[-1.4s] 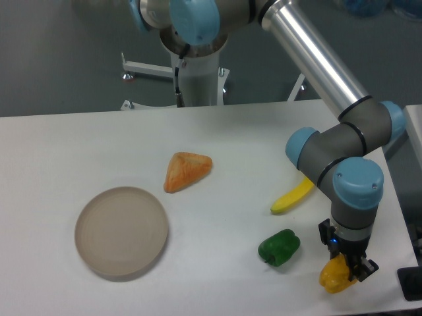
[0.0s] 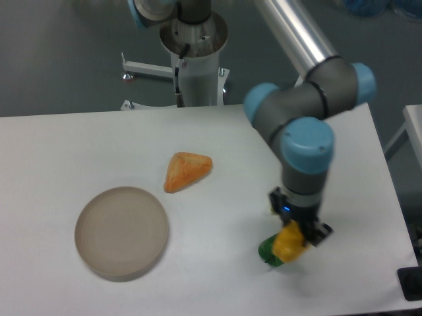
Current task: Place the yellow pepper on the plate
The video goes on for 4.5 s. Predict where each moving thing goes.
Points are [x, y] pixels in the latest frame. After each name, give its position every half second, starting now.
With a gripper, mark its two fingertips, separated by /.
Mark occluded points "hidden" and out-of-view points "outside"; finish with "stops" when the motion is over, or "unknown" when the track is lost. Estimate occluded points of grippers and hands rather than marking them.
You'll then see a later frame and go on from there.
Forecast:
yellow bell pepper: [291, 242] [225, 217] [170, 208] [136, 211] [125, 212] stops
gripper: [309, 244]/[289, 229] [238, 214]/[220, 200] [182, 203]/[165, 191] [145, 208]/[129, 197] [135, 210]/[120, 198] [134, 212]/[119, 200] [137, 216]/[115, 199] [137, 216]/[111, 195] [167, 217]/[138, 197] [245, 215]/[216, 191]

